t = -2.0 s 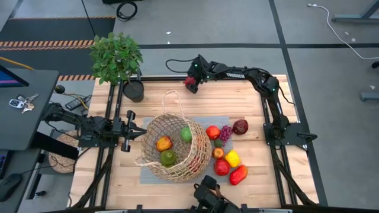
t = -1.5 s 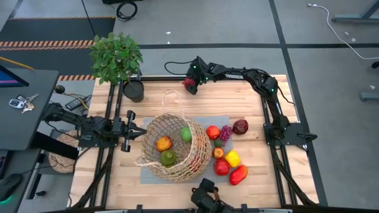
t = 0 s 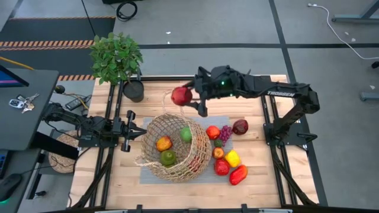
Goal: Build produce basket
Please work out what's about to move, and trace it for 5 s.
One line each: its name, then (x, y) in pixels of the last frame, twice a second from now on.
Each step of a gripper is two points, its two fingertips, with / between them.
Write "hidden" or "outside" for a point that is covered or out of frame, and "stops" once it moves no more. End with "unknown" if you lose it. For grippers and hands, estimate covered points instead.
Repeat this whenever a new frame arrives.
red pomegranate: (182, 96) (179, 112) (178, 119) (178, 119) (179, 118) (177, 116) (174, 117) (174, 126) (175, 132) (159, 132) (159, 140)
right gripper: (182, 87)/(182, 104) (178, 103)/(181, 121) (177, 110)/(181, 128) (177, 110)/(181, 127) (178, 109)/(181, 126) (177, 107)/(180, 125) (175, 107)/(177, 126) (175, 120)/(178, 134) (175, 126)/(179, 140) (160, 126)/(164, 140) (156, 135)/(165, 147)

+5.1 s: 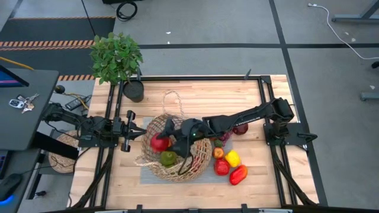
red pomegranate: (160, 142) (166, 139) (180, 146) (184, 151) stops
red bell pepper: (238, 175) (238, 175) (238, 175) (238, 175) (238, 175) (238, 175) (238, 175) (238, 175) (237, 175) (227, 177) (200, 168)
right gripper: (156, 137)/(166, 149) (162, 133)/(171, 146) (163, 114)/(167, 133) (192, 110)/(196, 130) (213, 129)/(217, 148) (219, 147)/(223, 165) (226, 158)/(231, 174) (233, 169)/(238, 182) (232, 169)/(237, 180) (222, 172)/(229, 183) (197, 159)/(201, 177)

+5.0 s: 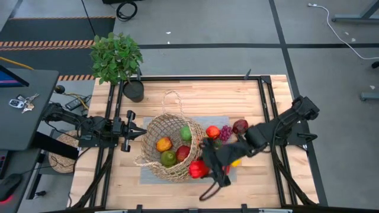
red bell pepper: (200, 168) (185, 143) (181, 136) (176, 133) (172, 135) (166, 138) (161, 140) (162, 142) (166, 143) (173, 138) (176, 136)
right gripper: (197, 159)/(201, 177) (183, 133)/(188, 150) (175, 132)/(185, 141) (170, 131)/(180, 137) (166, 131)/(178, 138) (160, 132)/(172, 143) (157, 134)/(166, 145) (159, 136)/(168, 146) (163, 138)/(172, 148) (166, 130)/(182, 144) (185, 116)/(195, 134)

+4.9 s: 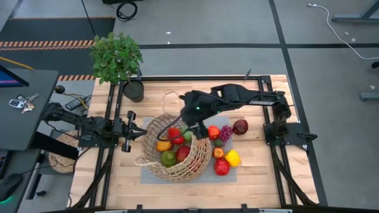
red-orange tomato: (213, 132) (213, 132) (213, 132) (212, 132) (209, 130) (209, 129) (208, 125) (210, 123) (210, 121) (209, 118) (210, 116)
right gripper: (181, 114)/(191, 131) (204, 125)/(210, 144) (207, 123)/(211, 142) (208, 122)/(210, 139) (205, 123)/(208, 137) (205, 123)/(208, 137) (207, 120)/(210, 133) (210, 110)/(212, 126) (210, 107)/(211, 124) stops

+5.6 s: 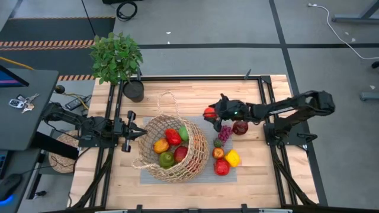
red-orange tomato: (210, 114) (214, 121) (213, 129) (193, 136) (173, 131) (164, 126) (159, 130) (159, 135) (165, 136) (167, 138) (170, 141)
right gripper: (208, 106)/(208, 121) (210, 112)/(215, 129) (208, 120)/(216, 138) (190, 128)/(192, 146) (170, 126)/(172, 142) (159, 122)/(160, 136) (155, 126)/(156, 140) (153, 131)/(159, 144) (158, 131)/(166, 145) (162, 132)/(169, 145) (161, 123)/(166, 139)

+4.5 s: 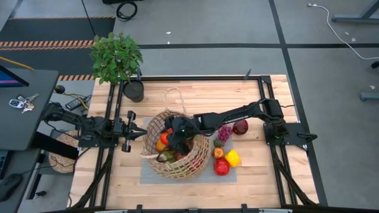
right gripper: (162, 132)/(169, 145) (161, 123)/(166, 139) (167, 106)/(167, 125) (191, 89)/(185, 106) (211, 92)/(204, 107) (215, 105)/(211, 119) (221, 110)/(218, 124) (228, 113)/(225, 126) (236, 115)/(233, 127) (237, 116)/(234, 128) (238, 118)/(235, 130)

